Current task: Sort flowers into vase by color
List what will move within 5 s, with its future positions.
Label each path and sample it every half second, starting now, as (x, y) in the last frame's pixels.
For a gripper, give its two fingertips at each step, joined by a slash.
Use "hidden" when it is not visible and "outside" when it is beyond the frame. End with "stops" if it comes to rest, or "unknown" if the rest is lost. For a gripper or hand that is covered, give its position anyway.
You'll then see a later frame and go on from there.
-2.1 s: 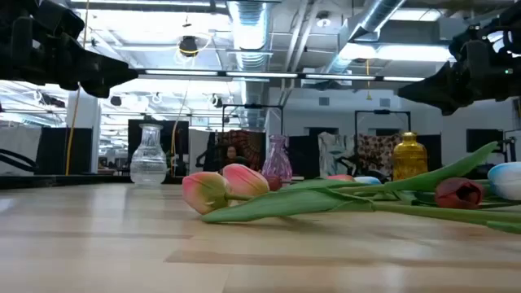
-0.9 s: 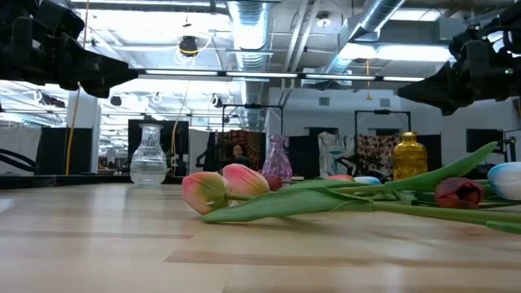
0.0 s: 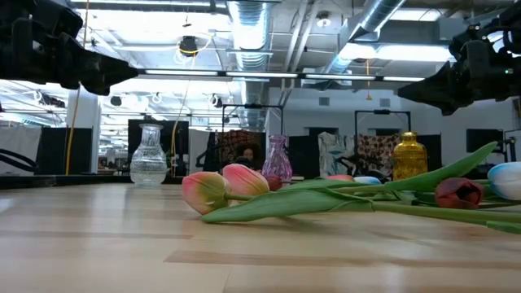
red tulip: (423, 198) (423, 198) (423, 198) (423, 198) (423, 198) (423, 198) (423, 198) (428, 195) (433, 193) (441, 177) (436, 136)
pink tulip with broad leaf: (319, 203) (319, 203) (319, 203) (319, 203) (319, 203) (319, 203) (319, 203) (318, 202) (318, 201) (321, 194) (315, 184)
robot's left gripper: (136, 72)/(128, 67) (149, 74)/(141, 67) (193, 62)/(188, 54) (256, 60)/(250, 51) (347, 91)/(338, 89) (414, 178)/(406, 189) (397, 197)/(390, 204) (394, 199)/(388, 205) (388, 224)/(384, 230) (411, 181)/(411, 181) (367, 131)/(367, 131)

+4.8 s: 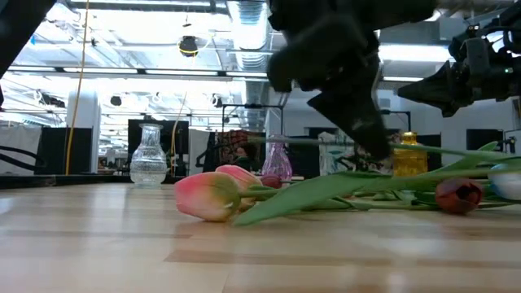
red tulip: (440, 154) (431, 110) (392, 62) hidden hidden (319, 59) (302, 57) (232, 28) (191, 28) (177, 35) (174, 37)
pink tulip with broad leaf: (319, 189) (308, 177) (314, 188) stops
robot's left gripper: (379, 153)/(379, 153) (364, 103)/(364, 103) (318, 49)/(318, 49) outside outside (291, 61)/(291, 61) (280, 63)/(280, 63) (206, 47)/(206, 47) (178, 52)/(178, 52) (168, 60)/(168, 60) (168, 61)/(168, 61)
robot's right gripper: (399, 96)/(399, 97) (399, 96)/(399, 97) (399, 96)/(399, 97) (398, 93)/(398, 95) (398, 93)/(398, 95) (398, 93)/(398, 95) (398, 93)/(398, 95) (398, 93)/(398, 95) (398, 93)/(398, 95) (398, 81)/(398, 82) (392, 52)/(392, 55)

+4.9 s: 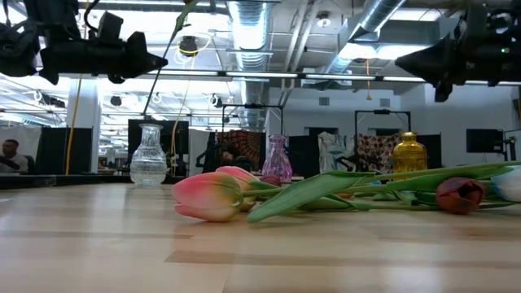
red tulip: (174, 37) (174, 37) (174, 37) (174, 44) (176, 55) (178, 66) (176, 76) (172, 87) (168, 97) (167, 103) (167, 103)
robot's left gripper: (167, 62)/(167, 62) (169, 61)/(169, 61) (167, 62)/(167, 62) (173, 66)/(173, 66) (177, 83)/(177, 83) (177, 85)/(177, 85) (175, 95)/(175, 95) (171, 96)/(177, 96) (161, 84)/(171, 85) (157, 57)/(165, 55) (165, 54)/(167, 49)
robot's right gripper: (394, 58)/(394, 60) (364, 32)/(364, 42) (338, 46)/(342, 53) (330, 54)/(334, 61) (329, 54)/(334, 61) (329, 54)/(334, 61) (329, 54)/(334, 61) (329, 54)/(334, 61) (329, 54)/(334, 61) (328, 62)/(331, 69) (345, 54)/(342, 63)

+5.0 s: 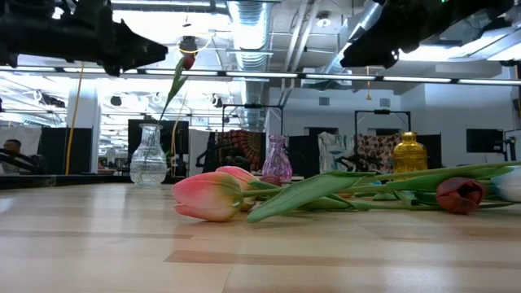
red tulip: (342, 188) (342, 188) (342, 188) (342, 188) (342, 188) (342, 188) (339, 187) (317, 168) (288, 132) (264, 90) (256, 71)
blue and white tulip: (436, 187) (436, 187) (436, 187) (436, 187) (436, 187) (436, 187) (432, 188) (412, 177) (384, 152) (356, 129) (340, 126)
robot's left gripper: (165, 54)/(167, 49) (162, 43)/(156, 33) (160, 49)/(154, 38) (160, 54)/(154, 43) (160, 56)/(153, 45) (159, 59)/(154, 49) (159, 60)/(154, 49) (159, 60)/(154, 49) (159, 59)/(153, 48) (171, 79)/(166, 68) (213, 54)/(211, 43)
robot's right gripper: (345, 54)/(342, 63) (349, 91)/(346, 100) (351, 166)/(352, 167) (354, 184)/(354, 184) (355, 190)/(355, 190) (356, 188)/(356, 187) (357, 188)/(357, 188) (345, 176)/(345, 176) (304, 127)/(304, 127) (274, 88)/(274, 88) (265, 69)/(265, 70)

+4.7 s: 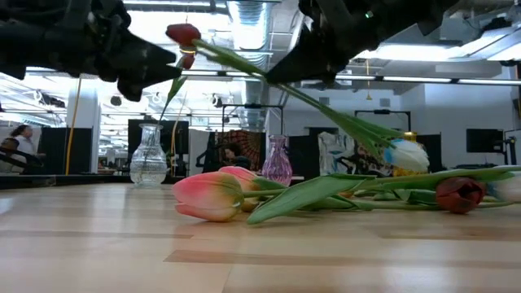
red tulip: (256, 74) (256, 69) (255, 65) (254, 57) (252, 37) (250, 17) (252, 1) (264, 0) stops
blue and white tulip: (346, 122) (336, 129) (326, 137) (315, 146) (300, 163) (285, 181) (273, 195) stops
robot's left gripper: (183, 70)/(179, 58) (226, 47)/(225, 35) (227, 48)/(226, 43) (224, 61)/(224, 61) (224, 65)/(224, 60) (228, 31)/(228, 19) outside outside outside outside outside
robot's right gripper: (268, 76)/(269, 77) (265, 69)/(265, 70) (264, 68)/(265, 69) (262, 63)/(262, 64) (261, 66)/(262, 67) (258, 28)/(259, 29) outside outside stops

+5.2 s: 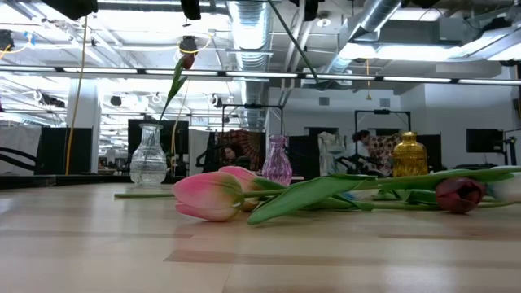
red tulip: (266, 0) (222, 2) (177, 4) (133, 7) (128, 23) (126, 37) (132, 45) (137, 59) (138, 85) stops
robot's left gripper: outside outside outside (131, 1)/(131, 1) (128, 27)/(128, 27) (127, 32)/(127, 32) (137, 48)/(137, 48) (139, 53)/(145, 52) (138, 48)/(147, 47) (141, 23)/(150, 20) outside
robot's right gripper: outside outside/(258, 0) (269, 10)/(272, 25) (270, 23)/(273, 37) (270, 23)/(273, 37) (270, 24)/(273, 37) (270, 23)/(273, 37) (270, 24)/(273, 37) (270, 24)/(274, 37) (271, 26)/(274, 39) (281, 33)/(282, 49)

